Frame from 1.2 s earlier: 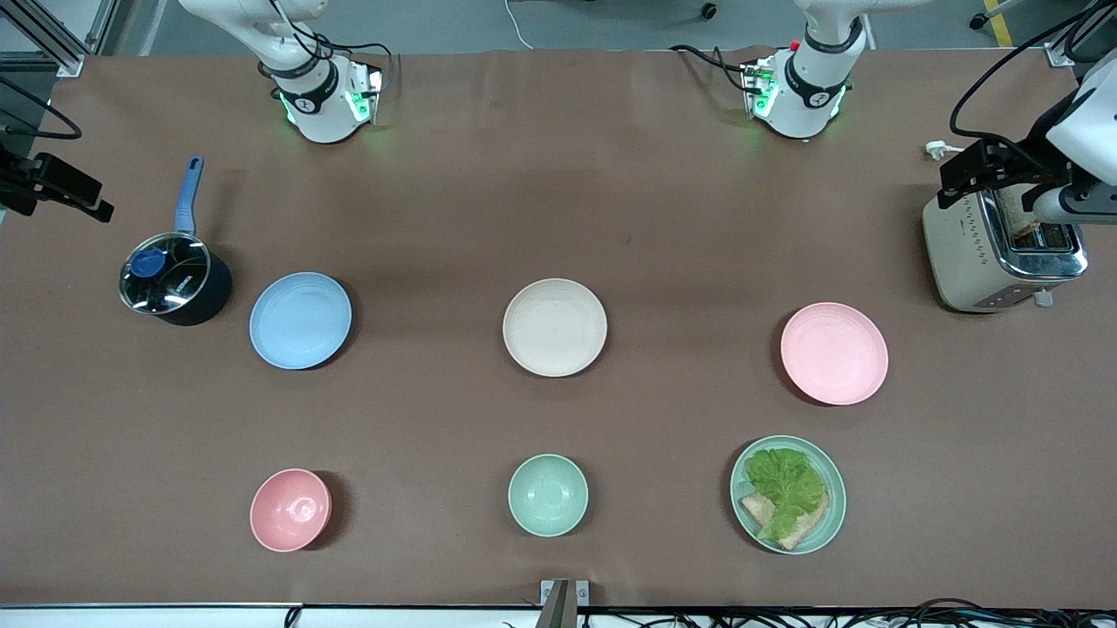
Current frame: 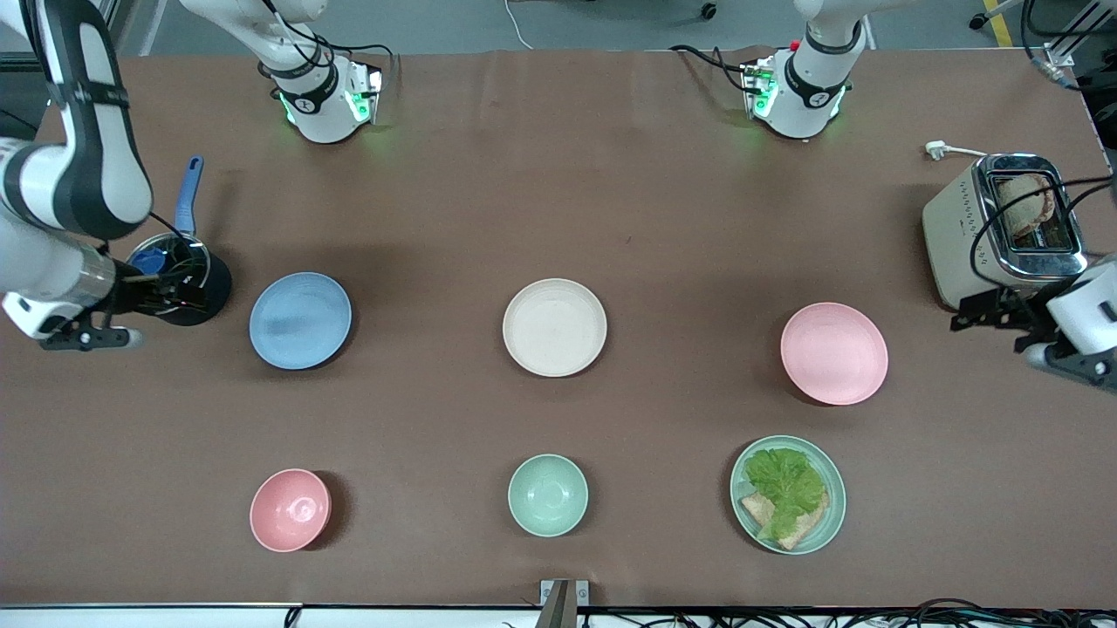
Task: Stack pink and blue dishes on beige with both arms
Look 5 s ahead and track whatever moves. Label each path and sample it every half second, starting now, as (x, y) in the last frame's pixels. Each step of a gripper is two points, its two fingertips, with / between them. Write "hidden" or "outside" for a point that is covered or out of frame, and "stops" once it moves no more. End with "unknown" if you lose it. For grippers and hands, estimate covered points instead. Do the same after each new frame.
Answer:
blue plate: (300, 321) (300, 321) (300, 321) (302, 320) (273, 323) (243, 331) (274, 344) (347, 346) (418, 331) (490, 319) (551, 309)
pink plate: (834, 352) (834, 352) (834, 352) (834, 352) (813, 358) (742, 355) (633, 333) (579, 319) (569, 321) (563, 323) (558, 324)
robot's left gripper: (956, 324)/(1015, 343) (906, 354)/(946, 376) (877, 368)/(900, 382) (873, 374)/(887, 383) (876, 385)/(877, 386) (800, 375)/(802, 376) (678, 336)/(680, 337) (620, 320)/(622, 320) (612, 334)/(630, 336) (745, 380)/(808, 374) (898, 307)/(975, 304)
robot's right gripper: (153, 309)/(204, 306) (211, 331)/(247, 320) (241, 331)/(266, 324) (260, 323)/(264, 322) (238, 327)/(240, 327) (179, 327)/(180, 327) (223, 333)/(225, 333) (296, 338)/(298, 338) (373, 317)/(375, 317) (464, 299)/(466, 299) (506, 296)/(508, 296)

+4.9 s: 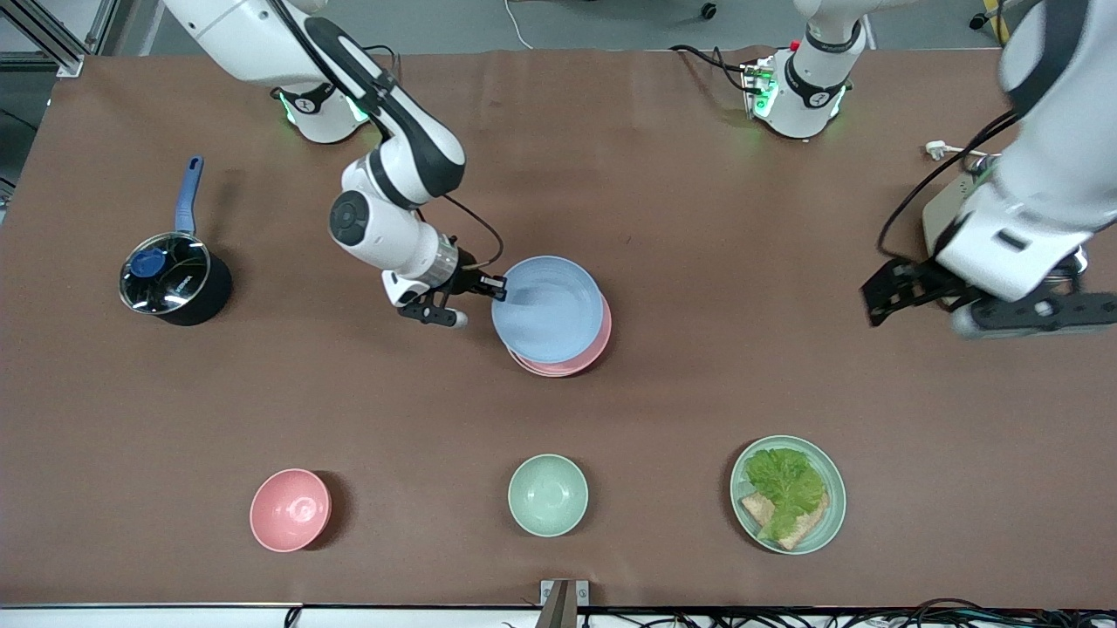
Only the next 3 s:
robot's left gripper: (873, 320)/(949, 316) (954, 234)/(1036, 231) (955, 205)/(1036, 204) (951, 205)/(1029, 205) stops
robot's right gripper: (499, 296)/(501, 296) (510, 298)/(520, 300) (463, 313)/(500, 320) (260, 321)/(308, 336) (72, 273)/(132, 289) (11, 207)/(80, 224) (14, 211)/(83, 228)

